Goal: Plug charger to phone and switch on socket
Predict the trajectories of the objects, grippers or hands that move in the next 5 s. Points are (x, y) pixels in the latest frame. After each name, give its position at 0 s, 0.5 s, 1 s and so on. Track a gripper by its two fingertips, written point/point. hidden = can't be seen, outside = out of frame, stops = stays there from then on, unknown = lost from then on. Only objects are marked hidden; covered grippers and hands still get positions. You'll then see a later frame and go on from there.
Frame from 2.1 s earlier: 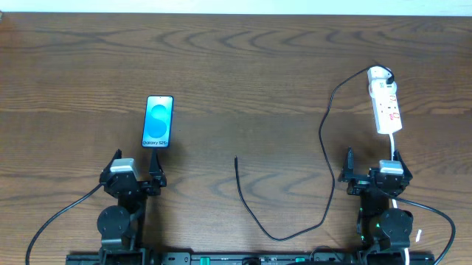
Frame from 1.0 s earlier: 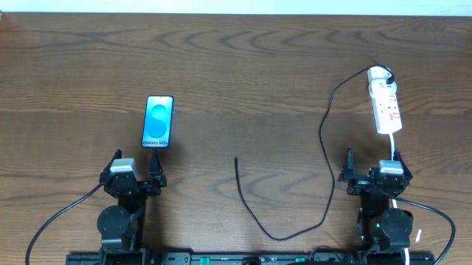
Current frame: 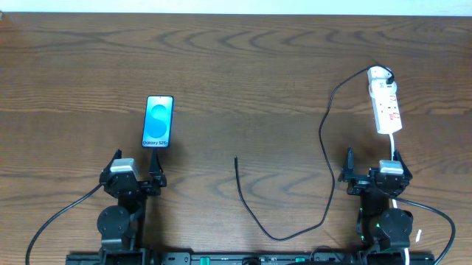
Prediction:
robot's left gripper: (121, 152)/(154, 152) (121, 152)/(154, 152) (120, 149)/(154, 149) (117, 144)/(152, 145) (109, 112)/(147, 114) (112, 103)/(149, 103) (122, 109)/(155, 108) (125, 119)/(157, 118) (125, 120)/(157, 119) (125, 124)/(163, 123) (130, 118)/(166, 116)

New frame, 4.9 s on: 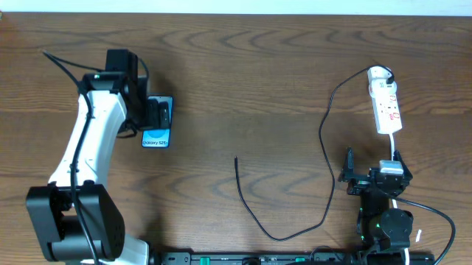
robot's left gripper: (131, 124)/(166, 123) (132, 112)/(167, 111) (136, 114)/(170, 112) (137, 113)/(170, 112) (137, 113)/(171, 111) (138, 114)/(171, 113) (138, 113)/(171, 112) (138, 113)/(171, 112) (139, 119)/(172, 116) stops

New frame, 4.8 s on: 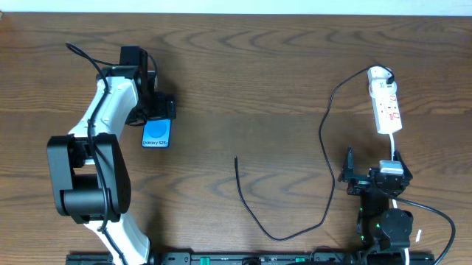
robot's left gripper: (140, 117)/(173, 115) (149, 114)/(182, 114) (149, 118)/(181, 119) (140, 119)/(172, 118) (142, 119)/(174, 118) (143, 121)/(175, 120) (143, 121)/(175, 121) (143, 123)/(175, 123) (144, 123)/(175, 123) (143, 124)/(175, 125) (144, 124)/(176, 127)

